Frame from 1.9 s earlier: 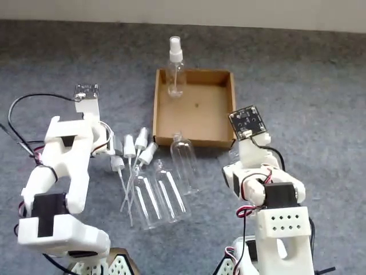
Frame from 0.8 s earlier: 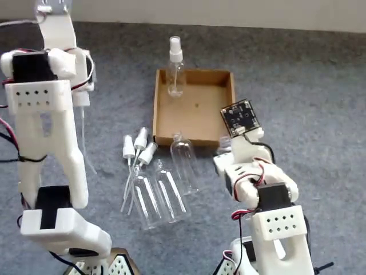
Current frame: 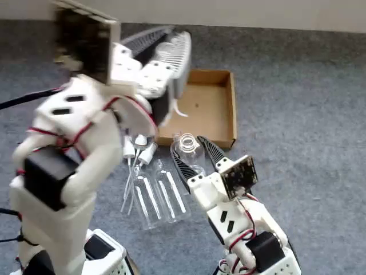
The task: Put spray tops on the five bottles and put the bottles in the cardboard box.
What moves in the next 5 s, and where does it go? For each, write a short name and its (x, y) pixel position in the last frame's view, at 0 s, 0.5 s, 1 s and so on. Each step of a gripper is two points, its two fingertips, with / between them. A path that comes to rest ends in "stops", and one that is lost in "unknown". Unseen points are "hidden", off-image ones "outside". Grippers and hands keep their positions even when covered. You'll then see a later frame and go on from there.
white spray top: (168, 74) (181, 76) (174, 87) (185, 101) (185, 103) (188, 108) (194, 125) (191, 138) (190, 141) stops
left gripper: (173, 27)/(188, 32) (192, 32)/(205, 37) (184, 42)/(197, 48) (199, 58)/(212, 65) (199, 62)/(212, 69) (202, 71)/(213, 78) (204, 96)/(214, 102) (186, 104)/(203, 113) (167, 97)/(193, 109) (168, 103)/(193, 114) (170, 104)/(195, 116)

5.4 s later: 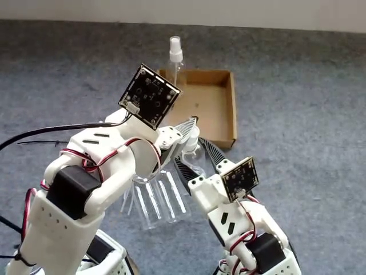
white spray top: (191, 142) (190, 142) (189, 142) (188, 140) (200, 111) (205, 81) (179, 59) (176, 71) (189, 67) (216, 48) (213, 54)
clear plastic bottle: (193, 159) (193, 159) (193, 159) (192, 159) (200, 129) (202, 99) (179, 76) (178, 88) (189, 85) (214, 66) (212, 71)
left gripper: (171, 105)/(197, 117) (168, 109)/(193, 122) (165, 113)/(190, 126) (158, 108)/(182, 120) (124, 119)/(147, 125) (91, 128)/(114, 129) (70, 133)/(94, 131) (70, 133)/(94, 131) (70, 133)/(95, 132) stops
right gripper: (174, 154)/(200, 137) (174, 155)/(199, 137) (174, 156)/(198, 138) (173, 152)/(198, 138) (182, 119)/(212, 109) (185, 88)/(217, 80) (163, 67)/(190, 56) (163, 80)/(187, 70) (176, 81)/(202, 71) (202, 56)/(226, 51) (200, 61)/(223, 57)

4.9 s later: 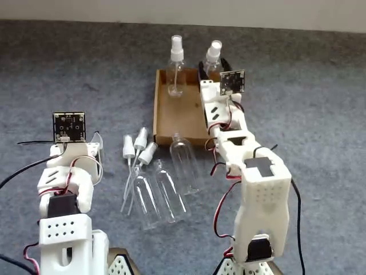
white spray top: (213, 54) (213, 50) (216, 55) (219, 60) (222, 62) stops
clear plastic bottle: (212, 72) (213, 68) (215, 73) (217, 77) (218, 80) stops
clear plastic bottle: (185, 164) (185, 164) (185, 164) (185, 164) (185, 164) (185, 164) hidden hidden hidden hidden (216, 170)
clear plastic bottle: (147, 199) (147, 199) (147, 199) (147, 199) (147, 199) (147, 199) (147, 199) (147, 199) (145, 200) (141, 205) (143, 207)
right gripper: (200, 62)/(223, 58) (200, 58)/(223, 56) (202, 61)/(229, 57) (204, 63)/(235, 59) (205, 61)/(240, 57) (204, 62)/(239, 57) (190, 100)/(222, 91) (176, 138)/(205, 125) (165, 169)/(190, 153) (166, 174)/(187, 159) (206, 170)/(227, 162)

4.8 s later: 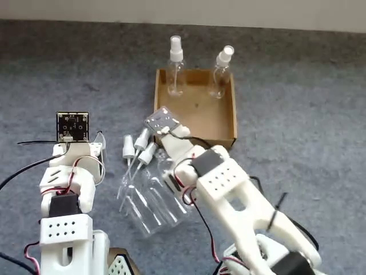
clear plastic bottle: (176, 176) (276, 160) (281, 163) (287, 165) (291, 166) (293, 166) (292, 169) hidden hidden hidden hidden
white spray top: (129, 159) (129, 159) (128, 158) (126, 158) (119, 154) (102, 136) (91, 117) (92, 123) (93, 125) (93, 125) (90, 129)
left gripper: (76, 134)/(101, 132) (75, 133)/(100, 132) (91, 137)/(112, 136) (107, 140)/(125, 141) (113, 138)/(125, 140) (99, 118)/(112, 120) (89, 97)/(104, 99) (92, 100)/(107, 103) (93, 101)/(108, 104) (93, 101)/(108, 104) (93, 97)/(109, 100)
right gripper: (167, 179)/(186, 164) (265, 157)/(289, 158) (270, 160)/(293, 159) (275, 163)/(298, 160) (278, 165)/(301, 161) (280, 168)/(303, 163) (276, 177)/(301, 170) (272, 164)/(299, 159) (272, 158)/(297, 155) (272, 157)/(296, 155) (289, 117)/(316, 119)

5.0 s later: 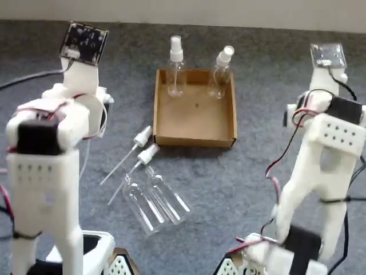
clear plastic bottle: hidden (214, 147) (209, 148) (201, 150) (193, 152) (191, 151) (193, 150) (195, 148) stops
white spray top: (90, 129) (88, 106) (109, 93) (145, 86) (181, 79) (194, 84) (191, 97) (189, 111) (188, 121) (191, 121) (192, 121)
left gripper: (93, 97)/(109, 100) (87, 79)/(105, 83) (106, 68)/(126, 73) (142, 62)/(162, 69) (178, 56)/(199, 64) (190, 63)/(211, 71) (187, 79)/(206, 87) (184, 95)/(201, 103) (183, 109)/(201, 117) (172, 100)/(196, 111) (175, 90)/(200, 99)
right gripper: (289, 117)/(316, 119) (222, 133)/(249, 124) (189, 142)/(216, 127) (180, 148)/(206, 130) (171, 153)/(196, 132) (169, 154)/(194, 131) (172, 152)/(196, 129) (176, 150)/(199, 126) (177, 149)/(200, 125) (175, 145)/(200, 125) (174, 143)/(201, 125)

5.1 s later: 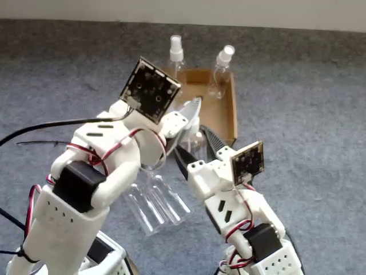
clear plastic bottle: (194, 147) (194, 147) (202, 137) (207, 105) (188, 85) (175, 92) (172, 93) (173, 94) (175, 95) (178, 96) (172, 99)
white spray top: (192, 121) (191, 123) (202, 116) (210, 83) (189, 64) (175, 74) (171, 75) (172, 76) (177, 77) (182, 78) (173, 82)
left gripper: (176, 88)/(201, 97) (166, 85)/(191, 94) (138, 84)/(164, 90) (92, 95)/(119, 98) (75, 126)/(99, 126) (74, 133)/(97, 133) stops
right gripper: (174, 143)/(201, 125) (173, 138)/(200, 125) (182, 125)/(212, 115) (187, 90)/(221, 83) (171, 71)/(199, 64) (160, 80)/(184, 73) (158, 82)/(180, 74) (159, 84)/(182, 77) (161, 85)/(186, 78) (163, 84)/(191, 76) (157, 87)/(186, 76)

